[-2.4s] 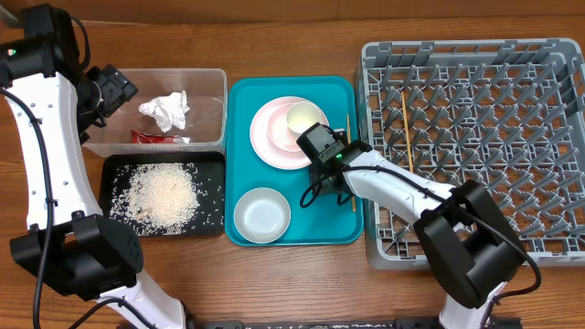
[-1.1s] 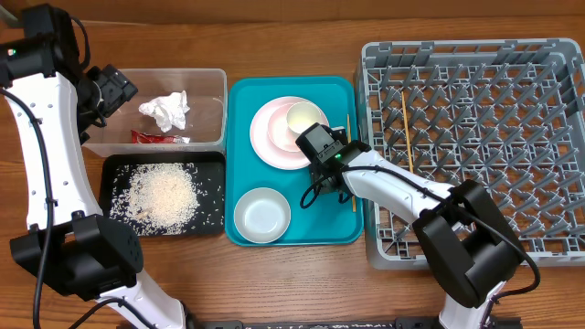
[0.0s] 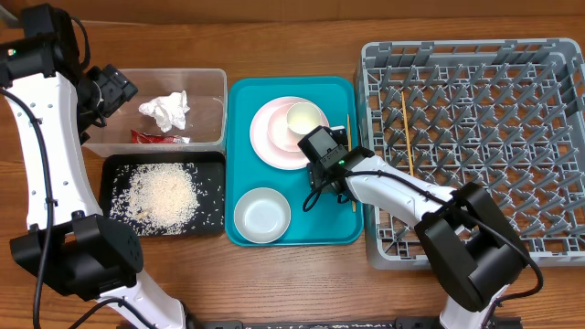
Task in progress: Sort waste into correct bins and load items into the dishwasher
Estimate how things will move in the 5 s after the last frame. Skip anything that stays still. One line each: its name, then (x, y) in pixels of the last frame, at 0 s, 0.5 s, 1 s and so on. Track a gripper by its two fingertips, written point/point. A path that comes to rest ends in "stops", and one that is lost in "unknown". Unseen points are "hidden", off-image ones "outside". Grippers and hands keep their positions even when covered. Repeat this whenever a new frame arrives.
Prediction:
wooden chopstick: (351, 163) (349, 163) (334, 167) stops
robot's right gripper: (321, 177)/(352, 171) (315, 178)/(346, 172) (307, 188)/(338, 181) (310, 178)/(337, 174) (314, 174)/(330, 172) (318, 171)/(331, 170) (320, 169)/(333, 168) (316, 169)/(338, 168) (323, 173)/(338, 174) (329, 173)/(337, 173) (333, 174)/(342, 174)

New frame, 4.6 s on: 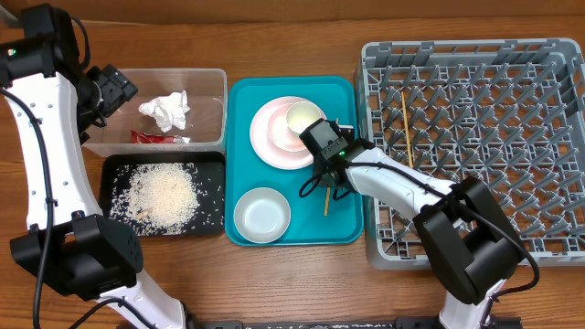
wooden chopstick: (331, 166) (335, 167) (351, 144) (376, 125) (421, 126) (416, 133) (409, 151) stops
robot's right gripper: (329, 173)/(338, 173) (334, 173)/(342, 174) (343, 177)/(343, 177) (383, 133)/(383, 133) (421, 134)/(422, 134) (410, 136)/(426, 135) (397, 136)/(417, 135) (378, 143)/(397, 143) (367, 160)/(384, 161) (363, 169)/(380, 171) (359, 174)/(375, 176)

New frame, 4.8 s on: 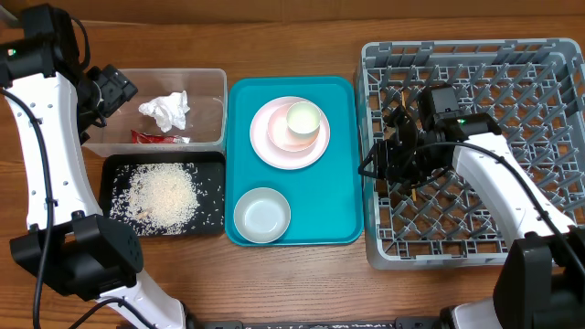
robot's right gripper: (359, 172)/(376, 175) (359, 177)/(375, 178) (357, 179)/(374, 179) (359, 139)/(377, 137) (366, 129)/(375, 129) (365, 128)/(368, 128) (365, 130)/(368, 130) (358, 132)/(372, 131) (359, 93)/(378, 92) (341, 64)/(359, 61) (281, 99)/(295, 93)

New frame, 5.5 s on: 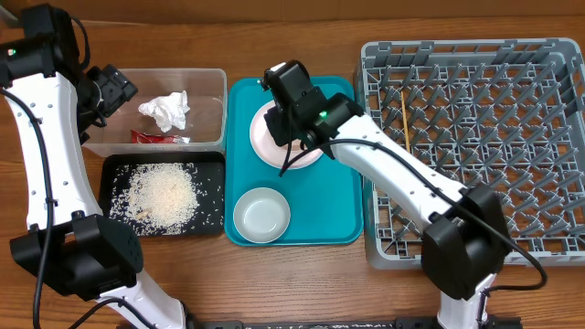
white cup: hidden hidden hidden hidden hidden (362, 51) (368, 59) (378, 72) (387, 85) (399, 91) (408, 96)
robot's right gripper: (277, 120)/(287, 115) (284, 128)/(293, 123) (290, 131)/(297, 127) (292, 132)/(297, 129) (288, 124)/(288, 124) (322, 58)/(322, 57) (393, 64)/(393, 64) (394, 82)/(394, 82) (401, 88)/(401, 88) (414, 93)/(415, 94) (431, 99)/(436, 106)

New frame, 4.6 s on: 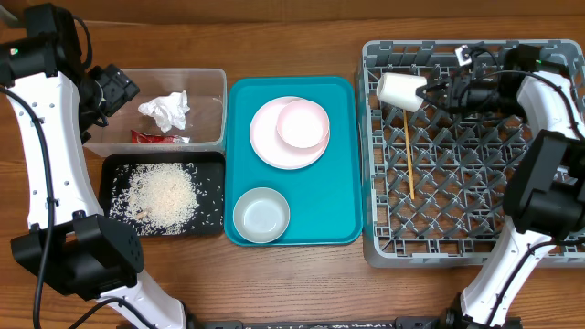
white cup: (401, 91) (409, 96) (414, 100) stops
robot's right gripper: (417, 94)/(418, 95) (434, 98)/(439, 106) (457, 92)/(463, 102) (418, 87)/(418, 87) (428, 79)/(428, 79) (421, 94)/(421, 94) (407, 71)/(413, 72) (320, 88)/(349, 95) (261, 132)/(282, 127) (270, 132)/(293, 127) (274, 143)/(291, 138)

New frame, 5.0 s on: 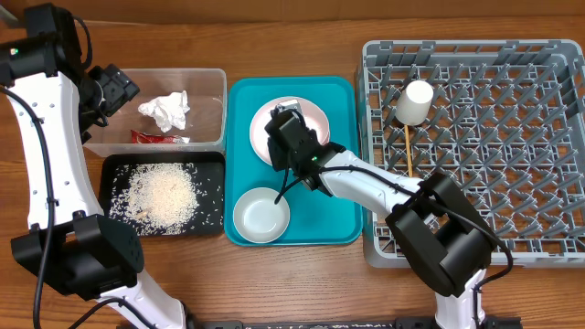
small pink bowl: (300, 127) (308, 130) (360, 127) (412, 125) (429, 134) (426, 131) (426, 130) (423, 131) (413, 135) (419, 138) (420, 140)
pink plate: (290, 133) (303, 133) stops
robot's right gripper: (276, 142)/(290, 138) (292, 136)/(292, 136) (289, 106)/(289, 106) (405, 102)/(405, 102) (432, 124)/(432, 124) (428, 124)/(428, 124) (431, 118)/(431, 118) (431, 115)/(431, 115) (418, 116)/(418, 116) (424, 111)/(423, 116) (440, 107)/(436, 124)

